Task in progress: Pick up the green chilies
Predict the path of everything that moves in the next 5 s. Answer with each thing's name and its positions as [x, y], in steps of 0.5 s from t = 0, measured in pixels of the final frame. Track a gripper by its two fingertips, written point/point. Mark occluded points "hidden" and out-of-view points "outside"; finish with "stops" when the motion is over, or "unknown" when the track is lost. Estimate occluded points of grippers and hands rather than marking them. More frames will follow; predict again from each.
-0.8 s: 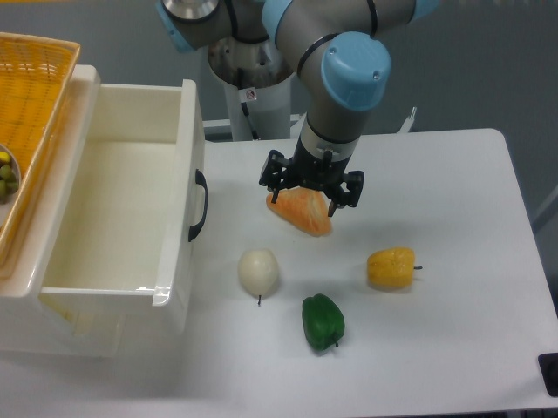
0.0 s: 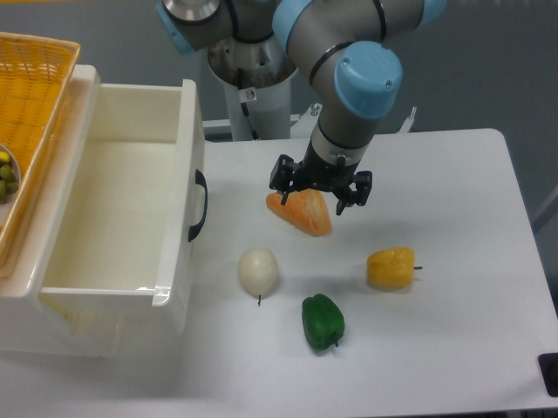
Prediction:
green bell pepper: [323, 322] [323, 322] [323, 322] [323, 322] [323, 322] [323, 322] [323, 322] [322, 323] [321, 323] [319, 313] [316, 285]
gripper: [332, 212]/[282, 202] [334, 217]/[286, 213] [347, 243]/[303, 253] [356, 262]/[313, 275] [349, 290]/[306, 302] [336, 303]/[293, 316] [338, 311]/[295, 323] [339, 314]/[296, 326] [327, 319]/[306, 325] [325, 316]/[310, 319] [319, 287]/[303, 287]

